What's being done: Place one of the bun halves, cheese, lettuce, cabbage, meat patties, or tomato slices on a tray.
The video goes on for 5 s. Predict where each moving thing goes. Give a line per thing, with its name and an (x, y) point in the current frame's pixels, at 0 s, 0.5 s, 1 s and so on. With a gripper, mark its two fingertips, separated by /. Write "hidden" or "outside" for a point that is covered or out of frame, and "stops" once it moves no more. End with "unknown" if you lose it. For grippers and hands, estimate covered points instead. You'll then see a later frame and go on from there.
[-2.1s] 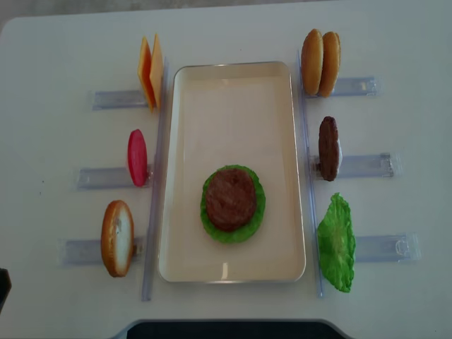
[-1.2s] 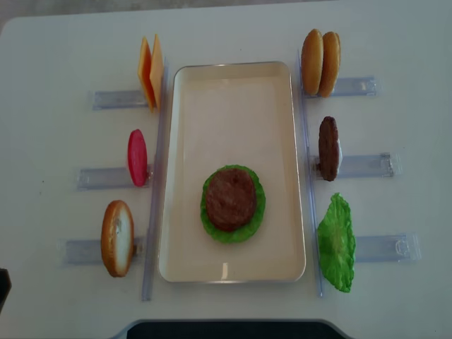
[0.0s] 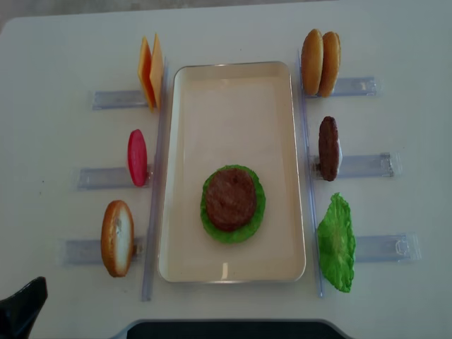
black gripper: (0, 284)/(44, 278) (0, 200)/(30, 195) (0, 81)/(46, 76) (29, 37)/(72, 31) (61, 41)/(100, 34) (94, 46)/(132, 39) (127, 51)/(164, 44) (138, 60)/(174, 52) (144, 68)/(179, 59) (147, 66)/(181, 58) (149, 68)/(181, 61)

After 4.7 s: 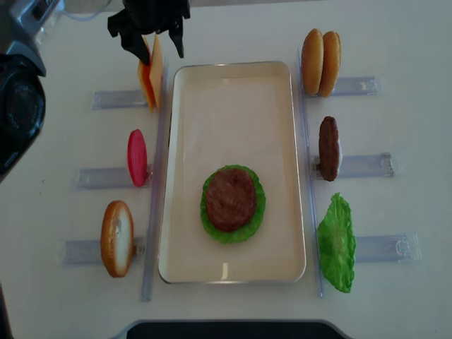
orange cheese slice: (156, 71) (156, 71) (157, 72) (160, 73) (160, 73) (160, 74) (160, 68) (151, 47) (125, 94) (98, 142) (100, 177)
black gripper: (148, 65)/(182, 58) (149, 69)/(181, 63) (153, 68)/(174, 64) (157, 68)/(171, 65) (158, 68)/(171, 65) (159, 68)/(170, 66) (161, 60)/(166, 59) (146, 35)/(151, 34) (119, 85)/(123, 83) (92, 135)/(96, 131) (90, 171)/(94, 167)

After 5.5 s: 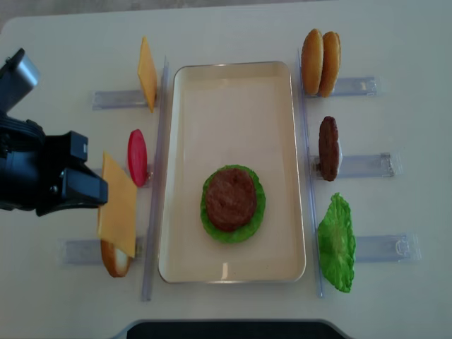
orange cheese slice: (117, 204) (168, 186) (190, 182) (200, 164) (202, 178) (208, 182) (222, 181) (233, 184) (236, 186) (239, 188) (240, 190)
black gripper: (103, 197)/(107, 193) (145, 182)/(148, 179) (167, 178)/(170, 174) (180, 163)/(184, 159) (182, 175)/(186, 172) (189, 178)/(193, 175) (205, 177)/(209, 174) (217, 179)/(221, 177) (220, 181)/(224, 178) (224, 182)/(227, 179) (224, 184)/(228, 181)

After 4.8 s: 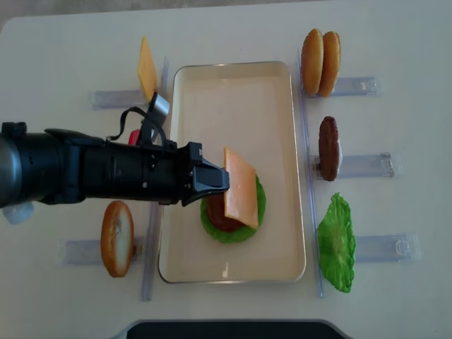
orange cheese slice: (241, 189) (239, 191) (237, 193) (235, 194) (233, 194) (229, 196) (227, 199) stops
black gripper: (225, 183)/(229, 180) (223, 185)/(227, 182) (221, 186)/(224, 184) (218, 188)/(222, 184) (214, 187)/(221, 182) (209, 188)/(223, 178) (204, 191)/(224, 178) (200, 191)/(220, 178) (183, 171)/(205, 161) (152, 133)/(176, 130) (100, 118)/(138, 120)

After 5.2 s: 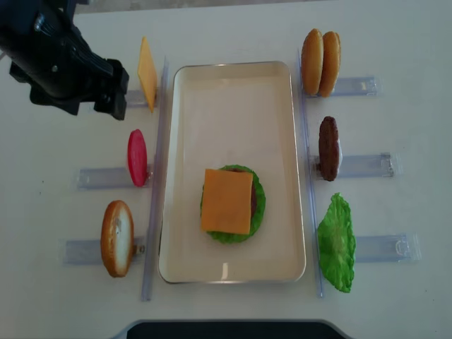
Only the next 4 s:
black gripper: (76, 114)/(121, 119) (22, 118)/(69, 118) (0, 118)/(45, 119) outside outside (0, 264)/(21, 257) (0, 279)/(35, 271) stops

